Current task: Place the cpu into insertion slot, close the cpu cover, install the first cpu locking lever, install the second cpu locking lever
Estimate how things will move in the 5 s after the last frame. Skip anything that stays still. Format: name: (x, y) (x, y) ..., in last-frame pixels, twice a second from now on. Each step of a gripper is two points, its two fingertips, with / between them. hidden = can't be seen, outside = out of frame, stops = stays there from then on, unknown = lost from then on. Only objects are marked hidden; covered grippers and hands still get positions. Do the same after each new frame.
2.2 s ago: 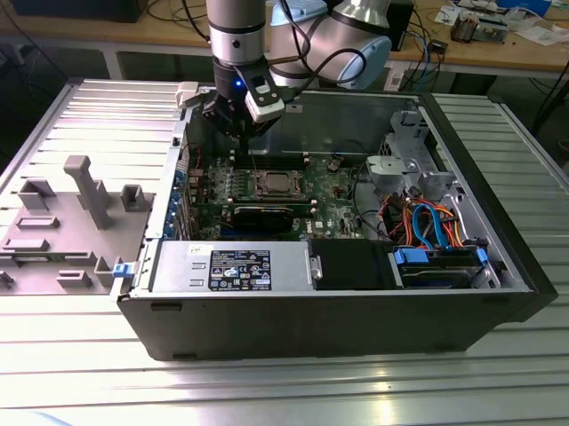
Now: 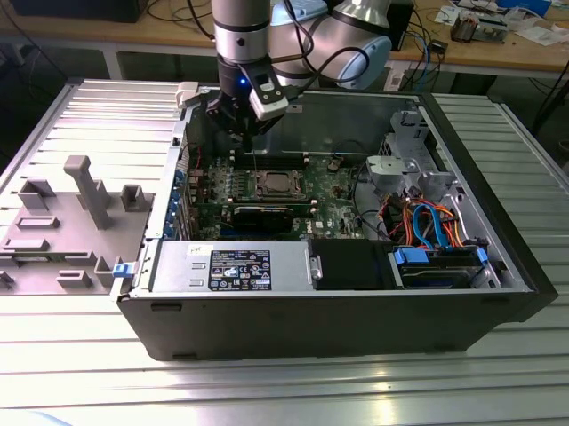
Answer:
metal cpu locking lever: (254, 160) (255, 160) (255, 160) (257, 160) (260, 160) (266, 162) (272, 163) stops

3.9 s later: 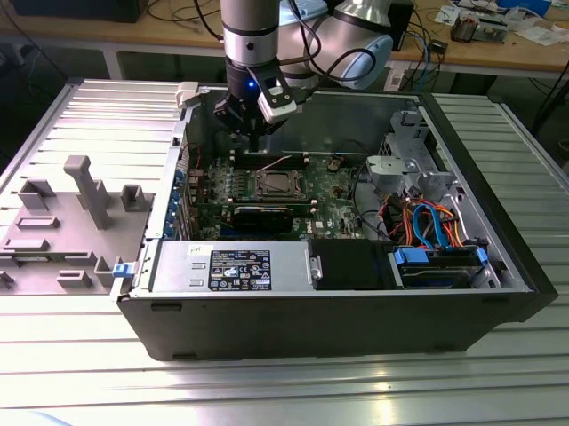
gripper: (254, 150)/(254, 150) (254, 150)/(254, 150) (254, 150)/(254, 150) (256, 152)/(255, 152) (256, 152)/(255, 152) (256, 152)/(256, 152) (261, 152)/(260, 152) (267, 153)/(267, 153) stops

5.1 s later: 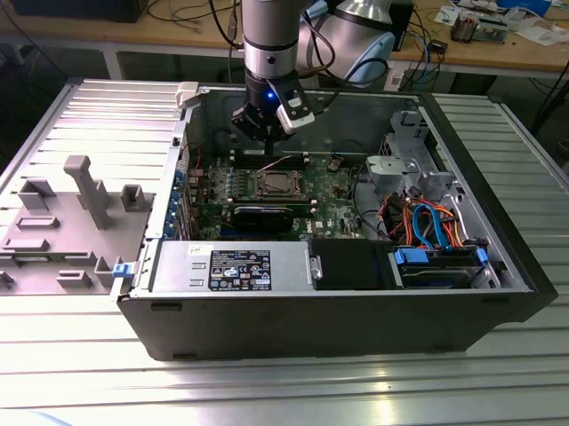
gripper: (269, 154)/(269, 154) (269, 154)/(269, 154) (271, 155)/(271, 155) (276, 156)/(276, 156) (278, 157)/(278, 157) (279, 157)/(279, 157) (281, 157)/(281, 157) (281, 158)/(281, 158) (282, 159)/(282, 159) (284, 161)/(284, 161) (284, 164)/(284, 164)

